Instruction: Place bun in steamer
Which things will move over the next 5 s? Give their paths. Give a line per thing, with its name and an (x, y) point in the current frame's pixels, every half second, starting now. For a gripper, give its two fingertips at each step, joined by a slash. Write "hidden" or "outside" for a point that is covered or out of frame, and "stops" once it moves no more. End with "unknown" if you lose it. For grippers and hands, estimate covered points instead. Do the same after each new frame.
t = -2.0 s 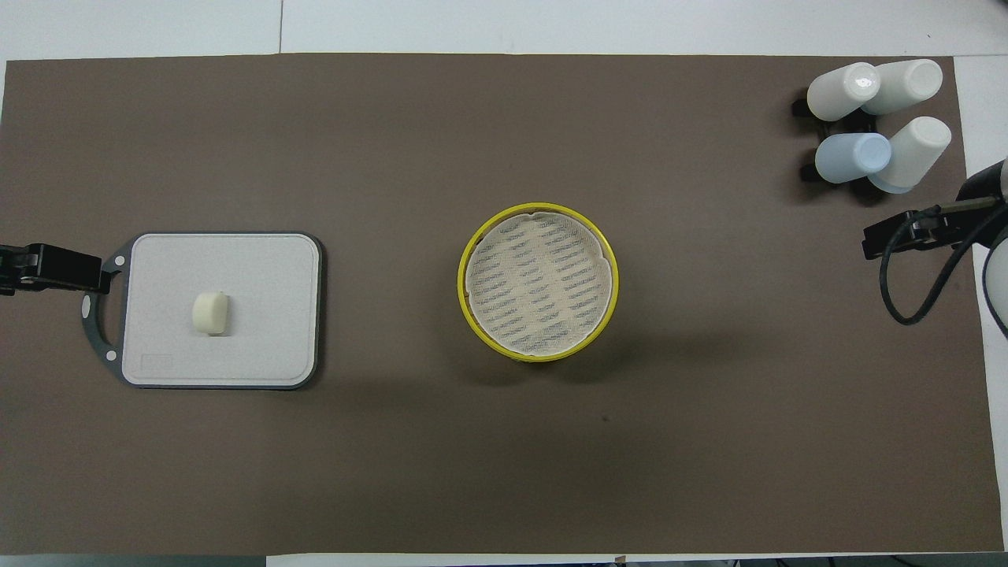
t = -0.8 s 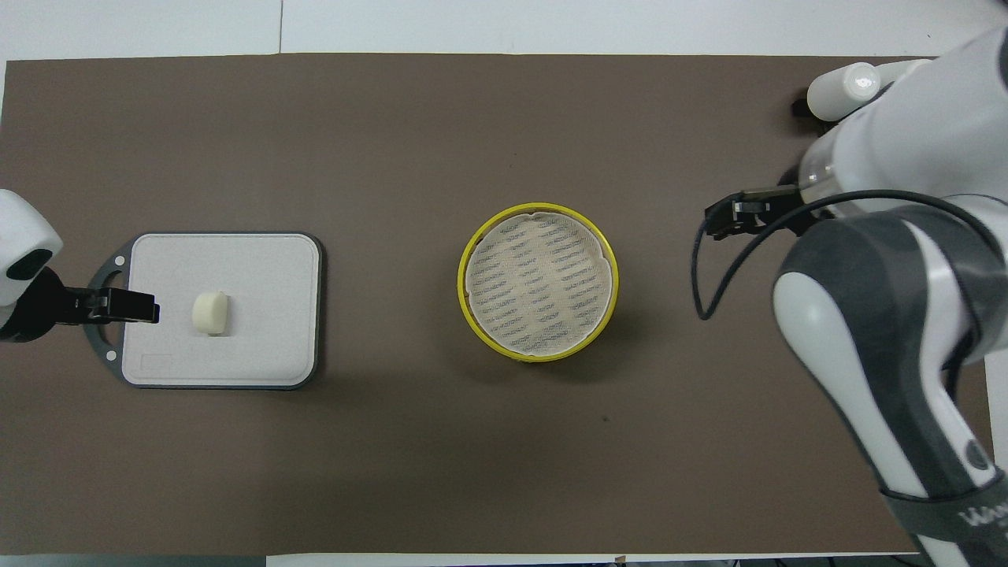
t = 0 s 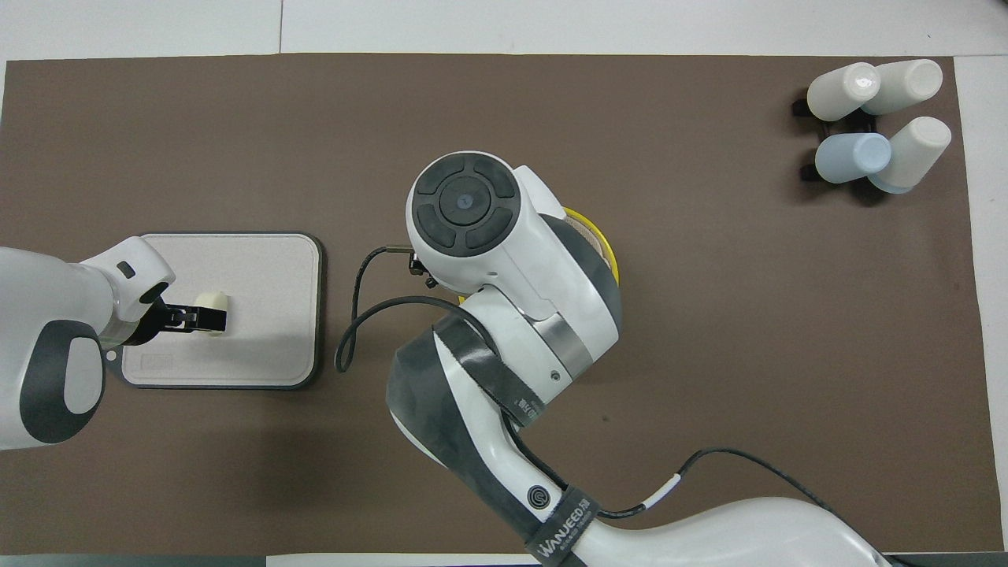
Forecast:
small white bun: (211, 313) (211, 313) (211, 313) (212, 311) (213, 309) (214, 278) (347, 242) hidden hidden hidden (529, 299)
yellow-rimmed woven steamer lid: (539, 282) (539, 282) (539, 282) (541, 280) (543, 279) hidden (800, 175) (814, 182) (821, 186) (818, 186) (779, 196)
robot's left gripper: (216, 321)/(156, 320) (229, 315)/(173, 311) (231, 319)/(188, 315) (223, 318)/(202, 316) (218, 315)/(201, 313) (215, 282)/(196, 283) (355, 233)/(334, 240) (502, 270)/(481, 275) (538, 300)/(517, 303) (554, 295)/(504, 305) (508, 275)/(447, 293)
robot's right gripper: (513, 277)/(447, 270) (489, 286)/(425, 280) (482, 297)/(425, 293) (475, 298)/(446, 297) (467, 285)/(461, 285) (577, 203)/(570, 204) (699, 185)/(692, 186) (709, 195)/(702, 196) (714, 195)/(707, 196) (716, 198)/(709, 198) (700, 196)/(693, 196)

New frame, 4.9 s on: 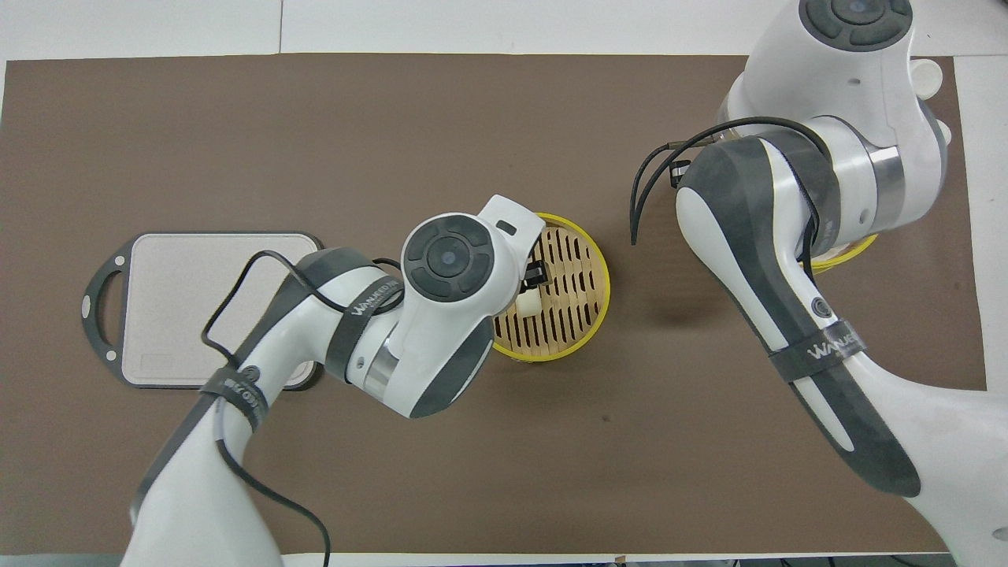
yellow-rimmed woven steamer lid: (808, 189) (670, 222) (587, 265) (549, 287) (544, 287) (543, 286) stops
robot's left gripper: (526, 279)/(466, 295) (394, 252)/(326, 276) (224, 262)/(150, 282) (163, 275)/(82, 288) (153, 278)/(70, 291) (138, 270)/(53, 284) (147, 269)/(62, 282) (146, 269)/(60, 282) stops
robot's right gripper: (708, 197)/(702, 198) (574, 228)/(567, 228) (486, 273)/(480, 273) (466, 281)/(460, 280) (468, 280)/(462, 279) (468, 281)/(462, 280) (470, 280)/(464, 279) (469, 280)/(463, 279) (470, 280)/(464, 280) (465, 284)/(459, 285) (467, 282)/(454, 284)

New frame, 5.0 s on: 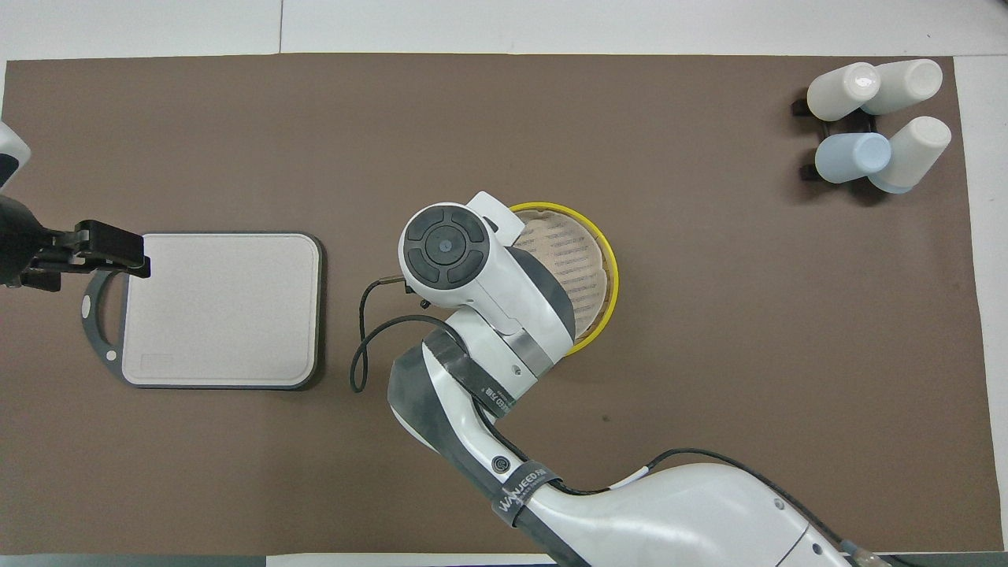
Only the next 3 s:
robot's right gripper: (468, 282)/(452, 283) (521, 257)/(461, 263) (711, 196)/(640, 211) (852, 223)/(775, 232) (941, 250)/(860, 257) stops

